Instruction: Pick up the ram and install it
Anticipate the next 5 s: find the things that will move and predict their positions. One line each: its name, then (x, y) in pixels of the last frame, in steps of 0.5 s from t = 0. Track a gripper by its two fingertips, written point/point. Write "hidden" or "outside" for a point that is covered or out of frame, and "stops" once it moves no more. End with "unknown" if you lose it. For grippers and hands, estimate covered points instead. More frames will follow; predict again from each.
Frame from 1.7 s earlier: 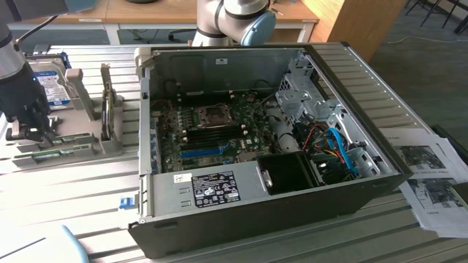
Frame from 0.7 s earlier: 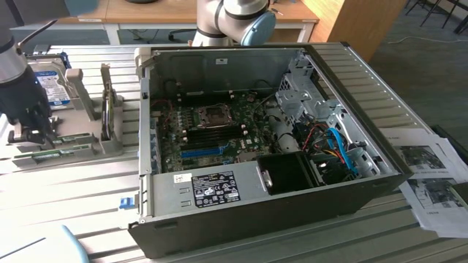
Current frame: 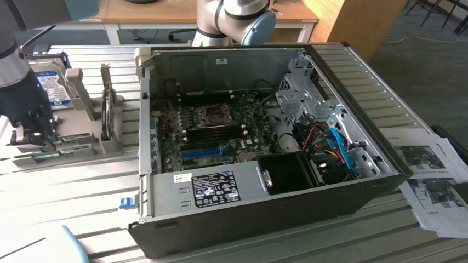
black gripper: (56, 151)/(53, 143) (57, 153)/(54, 145) (58, 154)/(54, 145) (59, 155)/(55, 146) (59, 155)/(55, 146) (60, 155)/(57, 146) (62, 155)/(58, 146) stops

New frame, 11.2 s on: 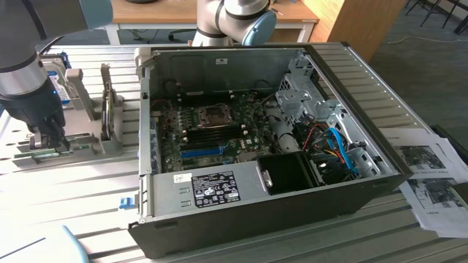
green RAM stick: (53, 153) (51, 151) (50, 150) (48, 147) (47, 145) (45, 143) (43, 140) (41, 138) (39, 134) (37, 131) (34, 128)
black gripper: (64, 153)/(63, 150) (62, 150)/(61, 148) (60, 148)/(59, 146) (59, 146)/(58, 144) (57, 144)/(56, 142) (56, 142)/(55, 140) (54, 139)/(53, 137) (52, 137)/(51, 134) (49, 133)/(48, 131) (46, 129)/(46, 127) (44, 126)/(43, 123)

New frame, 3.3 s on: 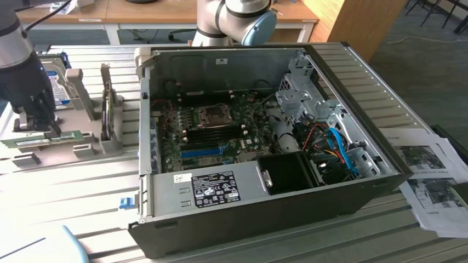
green RAM stick: (42, 139) (40, 136) (37, 132) (35, 129) (33, 125) (30, 121) (27, 117) (24, 112) (20, 107) (17, 101) (14, 97)
black gripper: (53, 138)/(52, 136) (50, 134)/(49, 132) (48, 131)/(47, 129) (45, 127)/(44, 125) (42, 123)/(41, 121) (39, 118)/(38, 116) (36, 114)/(35, 112) (33, 109)/(32, 107) (29, 104)/(29, 102) (26, 99)/(25, 97) (22, 95)/(22, 93)

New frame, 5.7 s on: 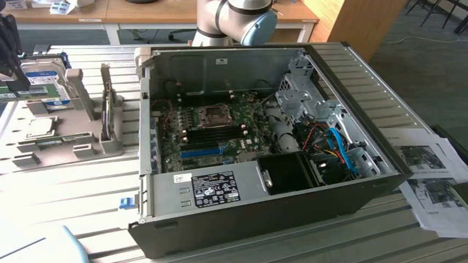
green RAM stick: (10, 94) (10, 93) (10, 92) (13, 92) (21, 91) (35, 91) (37, 90) (36, 89) (36, 89) (41, 89) (48, 88)
black gripper: (19, 91)/(18, 88) (19, 90)/(18, 88) (18, 89)/(18, 87) (22, 89)/(22, 87) (31, 88)/(30, 86) (45, 88)/(44, 86) (47, 87)/(46, 85) (46, 86)/(45, 84) (48, 86)/(47, 83) (53, 85)/(52, 83) (61, 85)/(61, 83)

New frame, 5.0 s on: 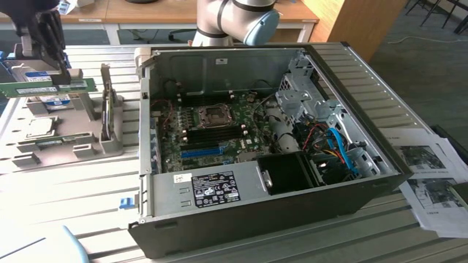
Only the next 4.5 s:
green RAM stick: (48, 88) (56, 88) (65, 87) (75, 86) (85, 85) (95, 85) (105, 84) (115, 84) (125, 83) (135, 83)
black gripper: (61, 85)/(61, 83) (70, 85)/(69, 82) (79, 84)/(79, 82) (89, 84)/(88, 82) (98, 83)/(98, 81) (108, 83)/(107, 81) (118, 82)/(117, 80) (128, 82)/(127, 79) (138, 81)/(138, 79) (148, 80)/(148, 78)

